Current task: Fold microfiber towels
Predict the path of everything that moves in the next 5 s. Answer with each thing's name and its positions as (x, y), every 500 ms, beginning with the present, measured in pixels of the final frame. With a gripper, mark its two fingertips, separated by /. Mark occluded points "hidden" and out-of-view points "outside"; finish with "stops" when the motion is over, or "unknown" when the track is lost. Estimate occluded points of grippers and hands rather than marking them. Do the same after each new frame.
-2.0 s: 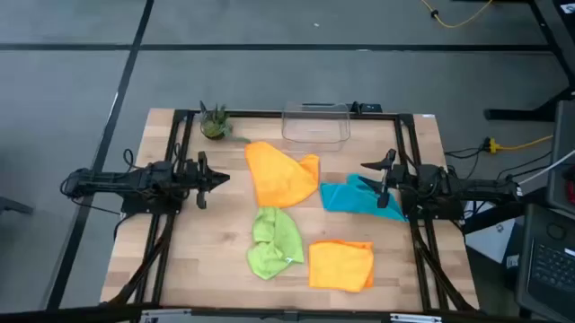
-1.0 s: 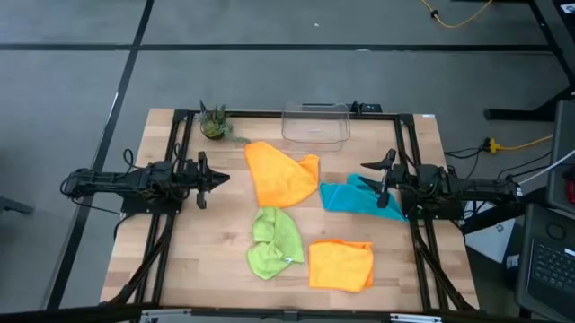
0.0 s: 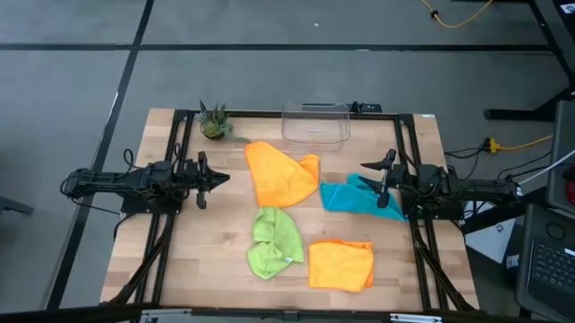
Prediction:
robot's left gripper: (230, 178)/(230, 179) (230, 178)/(230, 179) (230, 177)/(230, 178) (228, 172)/(228, 173) (226, 169)/(226, 170) (227, 167)/(228, 168) (227, 162)/(227, 167) (222, 150)/(227, 161) (237, 171)/(238, 182) (270, 222)/(267, 234) (271, 235)/(269, 247)
robot's right gripper: (358, 177)/(361, 165) (358, 177)/(361, 165) (359, 176)/(361, 164) (361, 173)/(364, 160) (363, 170)/(366, 158) (363, 170)/(366, 157) (363, 170)/(366, 158) (363, 170)/(366, 158) (363, 165)/(366, 154) (362, 166)/(366, 155) (360, 169)/(363, 159)

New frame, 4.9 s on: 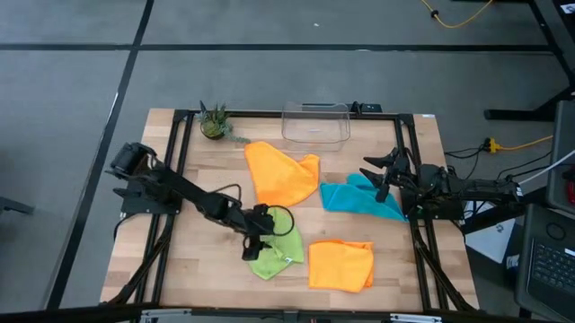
green microfiber towel: (275, 242) (231, 260) (217, 259) stops
orange microfiber towel: (280, 177) (280, 177) (280, 177) (280, 177) (280, 178) (281, 179) (283, 184) (286, 188) stops
robot's left gripper: (274, 235)/(272, 247) (221, 251)/(222, 261) (233, 218)/(236, 229) (260, 203)/(261, 214) (259, 205)/(260, 216) (266, 211)/(266, 211) (285, 192)/(285, 192) (293, 183)/(293, 183) stops
robot's right gripper: (360, 169)/(364, 159) (360, 169)/(363, 159) (360, 169)/(363, 159) (360, 169)/(363, 159) (360, 169)/(363, 159) (360, 169)/(363, 159) (359, 181)/(359, 170) (352, 181)/(352, 169) (318, 184)/(319, 171) (300, 188)/(301, 175) (293, 190)/(295, 177)

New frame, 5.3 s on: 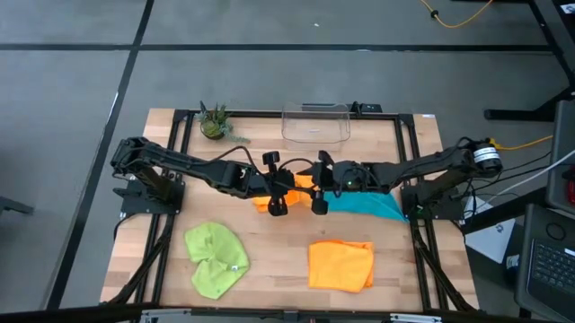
orange microfiber towel: (287, 192) (288, 191) (288, 190) (289, 189) (292, 185) (297, 176) (303, 176) (310, 197) (307, 205) stops
robot's left gripper: (293, 180)/(293, 180) (294, 181)/(294, 181) (294, 185)/(294, 185) (290, 183)/(290, 187) (290, 188)/(291, 195) (291, 196)/(292, 202) (285, 172)/(287, 180) (289, 205)/(287, 214) (291, 208)/(292, 217) (308, 191)/(313, 199) (298, 179)/(304, 186)
robot's right gripper: (295, 187)/(296, 174) (295, 186)/(297, 176) (296, 181)/(296, 180) (302, 171)/(302, 171) (306, 161)/(306, 160) (307, 145)/(307, 145) (311, 156)/(312, 156) (317, 169)/(317, 169) (308, 175)/(308, 175) (304, 177)/(304, 177) (303, 174)/(303, 174)

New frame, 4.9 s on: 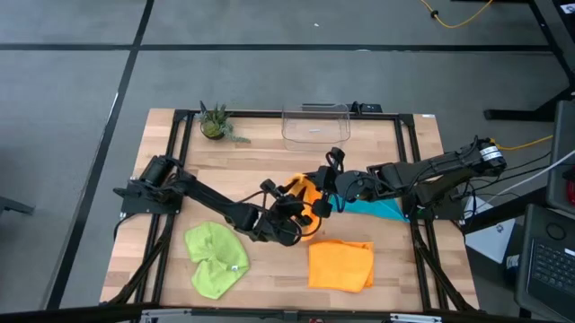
orange microfiber towel: (305, 205) (305, 205) (309, 205) (314, 205) stops
robot's left gripper: (298, 179)/(305, 185) (292, 183)/(299, 189) (287, 176)/(290, 183) (302, 184)/(303, 191) (309, 191)/(309, 198) (302, 211)/(303, 218) (308, 192)/(309, 198) (314, 203)/(313, 210) (305, 198)/(305, 205) (312, 222)/(312, 230) (319, 221)/(318, 229)
robot's right gripper: (302, 176)/(302, 176) (306, 174)/(306, 173) (305, 175)/(305, 175) (315, 167)/(315, 167) (317, 165)/(317, 164) (318, 158)/(319, 157) (312, 173)/(313, 173) stops

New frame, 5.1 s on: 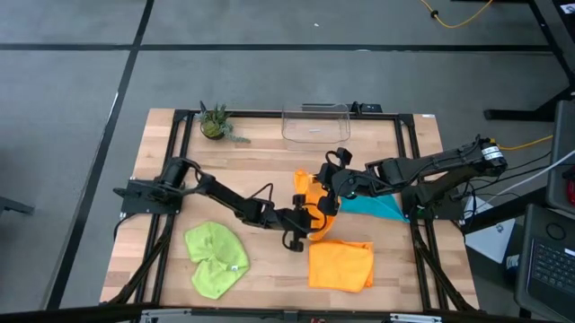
orange microfiber towel: (314, 204) (314, 204) (314, 204) (307, 200) (296, 193) (284, 179) (275, 166) (274, 192) (276, 190) (278, 188) (278, 195)
robot's left gripper: (319, 220)/(319, 228) (323, 222)/(323, 229) (322, 218)/(322, 226) (321, 226)/(321, 226) (283, 192)/(283, 192) (233, 144)/(233, 144) (231, 148)/(231, 148) (229, 178)/(229, 178) (229, 160)/(229, 160) (240, 143)/(240, 143) (243, 165)/(243, 165)
robot's right gripper: (313, 178)/(313, 178) (313, 178)/(313, 177) (313, 178)/(313, 177) (313, 178)/(313, 177) (313, 173)/(313, 173) (309, 153)/(309, 152) (308, 155)/(308, 155) (314, 196)/(314, 196) (304, 161)/(305, 161) (309, 142)/(309, 142) (312, 167)/(312, 167)

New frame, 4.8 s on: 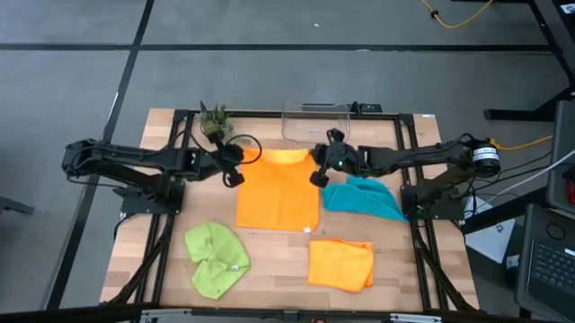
orange microfiber towel: (279, 190) (278, 201) (278, 204) (279, 205) (279, 206) (279, 206) (275, 208) (271, 209) (268, 211) (270, 216) (270, 211)
robot's left gripper: (244, 151)/(244, 151) (240, 186)/(240, 186) (237, 202)/(237, 202) (235, 214)/(235, 214) (235, 212)/(236, 218) (244, 204)/(245, 213) (246, 198)/(247, 206) stops
robot's right gripper: (308, 153)/(308, 153) (313, 187)/(313, 187) (312, 211)/(312, 211) (314, 223)/(314, 223) (314, 235)/(314, 228) (304, 224)/(305, 215) (295, 208)/(300, 201) (275, 196)/(280, 191) (264, 214)/(266, 206) (263, 212)/(261, 205) (255, 189)/(259, 182)

